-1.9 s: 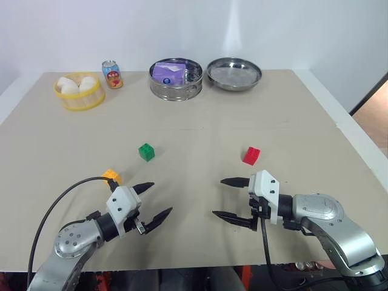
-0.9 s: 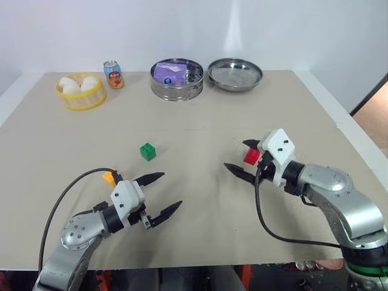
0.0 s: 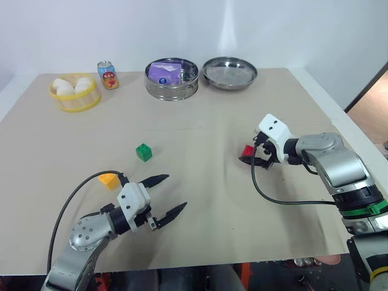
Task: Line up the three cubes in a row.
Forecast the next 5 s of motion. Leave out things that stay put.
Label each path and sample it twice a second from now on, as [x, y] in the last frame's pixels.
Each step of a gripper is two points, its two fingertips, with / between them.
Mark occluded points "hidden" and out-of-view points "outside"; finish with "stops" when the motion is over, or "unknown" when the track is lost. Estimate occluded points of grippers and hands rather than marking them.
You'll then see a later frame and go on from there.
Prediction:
red toy block: [248, 154] [247, 154] [245, 154] [233, 152] [215, 173] [205, 187] stops
left gripper: [170, 175]/[187, 202] [169, 176]/[187, 203] [169, 176]/[187, 203] [167, 179]/[185, 205] [167, 187]/[183, 216] [163, 189]/[179, 218] [152, 180]/[171, 204] [141, 172]/[164, 190] [121, 165]/[148, 178] [110, 153]/[138, 164] [127, 142]/[150, 155]
right gripper: [253, 139]/[238, 158] [250, 146]/[239, 161] [248, 146]/[239, 159] [236, 143]/[228, 155] [214, 163]/[213, 177] [200, 175]/[202, 192] [188, 166]/[189, 189] [176, 156]/[175, 187] [171, 153]/[170, 185] stops

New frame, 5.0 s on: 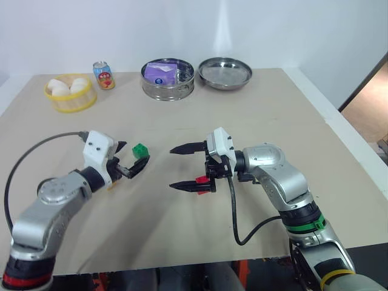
green toy block: [140, 152] [140, 152] [140, 152] [140, 152] [146, 157] [166, 183] [164, 193] [167, 187] stops
left gripper: [127, 142]/[150, 155] [128, 141]/[147, 155] [131, 143]/[145, 156] [136, 146]/[146, 156] [144, 151]/[151, 162] [167, 175]/[170, 190] [166, 184]/[168, 199] [168, 179]/[170, 194] [170, 175]/[170, 192] [148, 150]/[159, 167] [110, 142]/[132, 153]
right gripper: [169, 152]/[169, 186] [174, 147]/[171, 178] [178, 144]/[172, 173] [180, 143]/[173, 172] [187, 147]/[182, 177] [202, 157]/[196, 187] [202, 157]/[198, 189] [203, 157]/[198, 188] [203, 156]/[198, 187] [201, 156]/[196, 187] [196, 158]/[193, 189]

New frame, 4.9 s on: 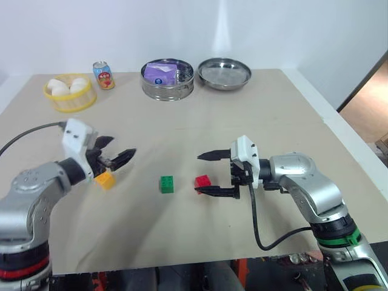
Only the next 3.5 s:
yellow toy block: [105, 180] [106, 178] [105, 179] [107, 181] [129, 186] stops
left gripper: [115, 138]/[136, 149] [91, 158]/[115, 168] [105, 170]/[121, 178] [107, 175]/[121, 184] [141, 182]/[142, 195] [140, 185]/[140, 197] [140, 181]/[139, 200] [140, 178]/[138, 203]

